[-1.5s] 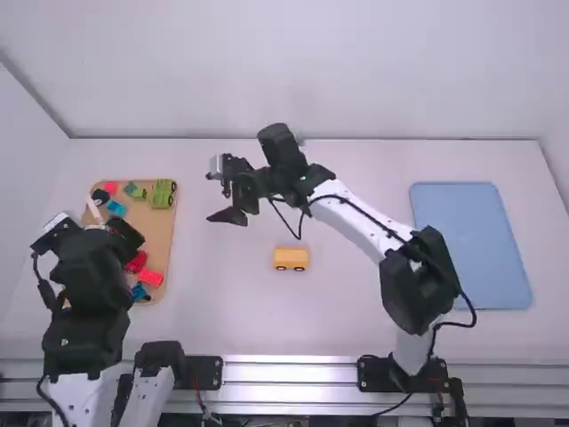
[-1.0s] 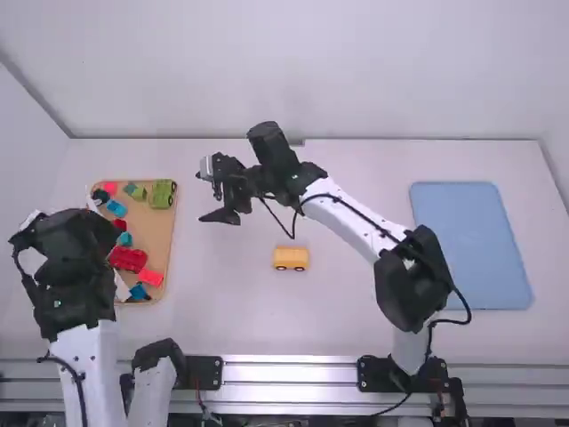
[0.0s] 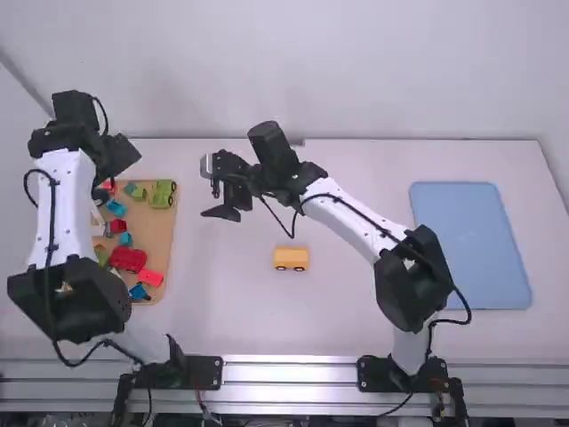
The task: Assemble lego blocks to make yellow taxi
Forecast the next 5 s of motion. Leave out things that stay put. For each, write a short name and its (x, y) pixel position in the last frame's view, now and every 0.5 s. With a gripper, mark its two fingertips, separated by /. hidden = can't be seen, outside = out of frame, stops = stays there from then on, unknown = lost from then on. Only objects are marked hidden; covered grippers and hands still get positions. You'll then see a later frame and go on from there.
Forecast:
red wheeled car base: (128, 259) (128, 259) (128, 259) (131, 259) (134, 260) (138, 258) (142, 257) stops
large green block: (94, 260) (94, 260) (94, 260) (96, 261) (99, 262) (103, 266) (106, 270) stops
long white block: (117, 285) (117, 285) (117, 285) (120, 285) (123, 286) (128, 287) (132, 288) (135, 289) stops
blue block with black propeller: (139, 293) (139, 293) (139, 293) (141, 293) (145, 294) (149, 294) (154, 294) (159, 293) (164, 292) stops
robot's left gripper: (92, 184)/(126, 158) (59, 214)/(90, 186) (62, 250)/(86, 222) (73, 254)/(89, 235) (83, 259)/(95, 242) (85, 258)/(96, 231) (88, 266)/(92, 246) (89, 270)/(93, 251) (88, 268)/(93, 256) (91, 267)/(93, 262) (79, 240)/(83, 235)
robot's right gripper: (203, 212)/(202, 171) (204, 211)/(204, 170) (205, 211)/(206, 170) (205, 211)/(206, 170) (205, 211)/(206, 170) (205, 211)/(206, 170) (205, 211)/(206, 170) (205, 211)/(206, 170) (205, 211)/(206, 171) (205, 211)/(206, 171) (215, 195)/(221, 157)

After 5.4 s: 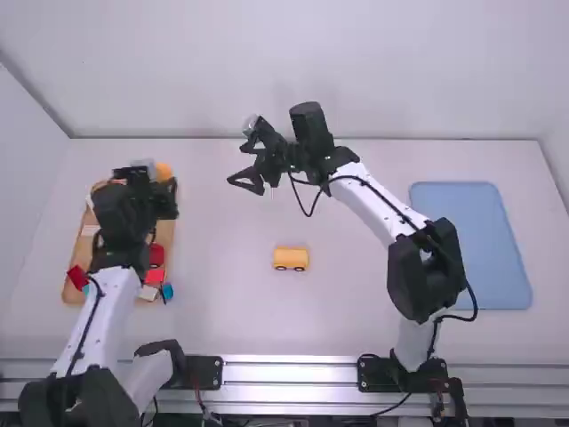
yellow roof block: (162, 174) (235, 177) (252, 177) (263, 177) (274, 177) (284, 175) hidden hidden hidden (337, 255) (336, 255)
robot's left gripper: (163, 181)/(170, 180) (234, 182)/(241, 186) (250, 181)/(256, 185) (270, 183)/(276, 187) (267, 181)/(277, 189) (250, 187)/(281, 202) (240, 186)/(273, 198) (239, 181)/(273, 193) (238, 183)/(272, 194) (243, 191)/(273, 210) (276, 217)/(282, 251)
robot's right gripper: (229, 180)/(240, 149) (254, 192)/(253, 166) (256, 188)/(268, 161) (265, 179)/(275, 167) (264, 179)/(268, 174) (288, 178)/(295, 175) (318, 233)/(324, 225) (326, 262)/(327, 249) (328, 267)/(332, 233) (329, 242)/(341, 207) (331, 265)/(348, 233)

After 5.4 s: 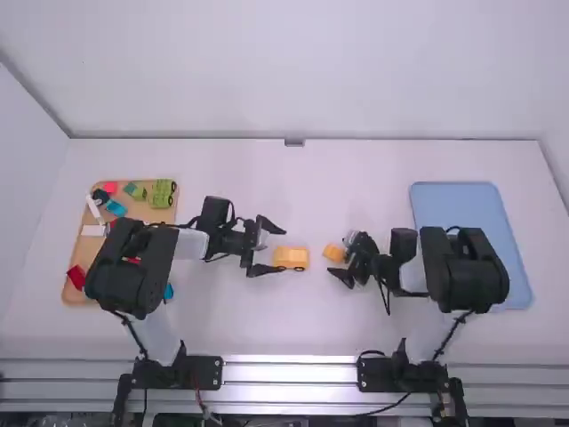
yellow roof block: (336, 254) (326, 250) (317, 246) (303, 248) (296, 251) stops
robot's left gripper: (286, 234)/(283, 269) (287, 237)/(284, 272) (290, 239)/(289, 273) (290, 251)/(290, 268) stops
robot's right gripper: (328, 268)/(342, 240) (332, 257)/(336, 248) (320, 249)/(322, 239) (300, 254)/(301, 244) (292, 258)/(292, 248) (292, 258)/(293, 249) (296, 256)/(297, 247) (290, 256)/(291, 247) (287, 253)/(287, 244) (286, 256)/(286, 247) (293, 256)/(293, 247)

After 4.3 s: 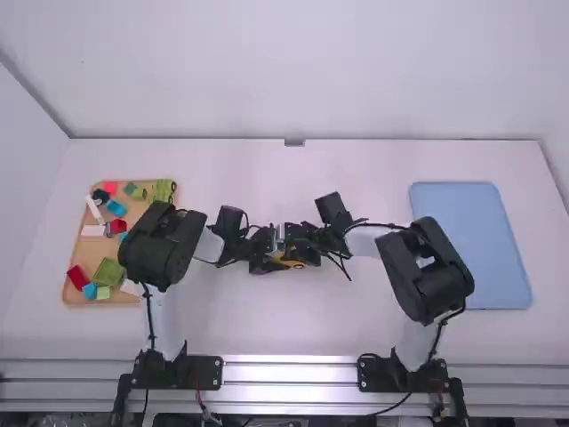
yellow wheeled car base: (290, 257) (290, 258) (291, 258) (291, 258) (292, 259) (292, 260) (291, 260) (293, 258) (341, 234) (397, 224) (439, 231)
yellow roof block: (290, 253) (292, 252) (294, 252) (294, 252) (294, 252) (295, 255) (293, 255) (295, 254) (343, 231) hidden hidden
robot's left gripper: (289, 248)/(289, 266) (291, 249)/(291, 268) (291, 249)/(291, 268) (289, 248)/(289, 267) (290, 250)/(290, 268) (291, 245)/(291, 274) (277, 232)/(284, 264) (236, 201)/(258, 234) (225, 195)/(252, 225) (228, 190)/(254, 220) (229, 186)/(255, 214)
robot's right gripper: (283, 257)/(282, 248) (297, 253)/(296, 244) (292, 257)/(292, 248) (288, 257)/(288, 248) (291, 259)/(290, 244) (307, 253)/(310, 221) (299, 273)/(304, 240) (282, 270)/(283, 251) (320, 246)/(324, 230) (403, 214)/(417, 205) (429, 216)/(456, 213)

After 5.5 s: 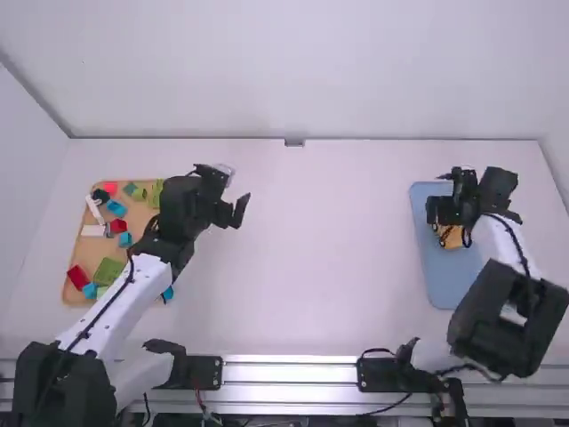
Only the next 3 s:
robot's left gripper: (214, 179)/(249, 196) (213, 180)/(248, 198) (172, 205)/(201, 208) (179, 240)/(194, 241) (185, 249)/(189, 249) (183, 243)/(183, 243) unknown
robot's right gripper: (428, 207)/(465, 205) (374, 191)/(411, 172) (396, 189)/(427, 182) (404, 211)/(421, 211) (404, 241)/(406, 241) (404, 247)/(404, 247) unknown

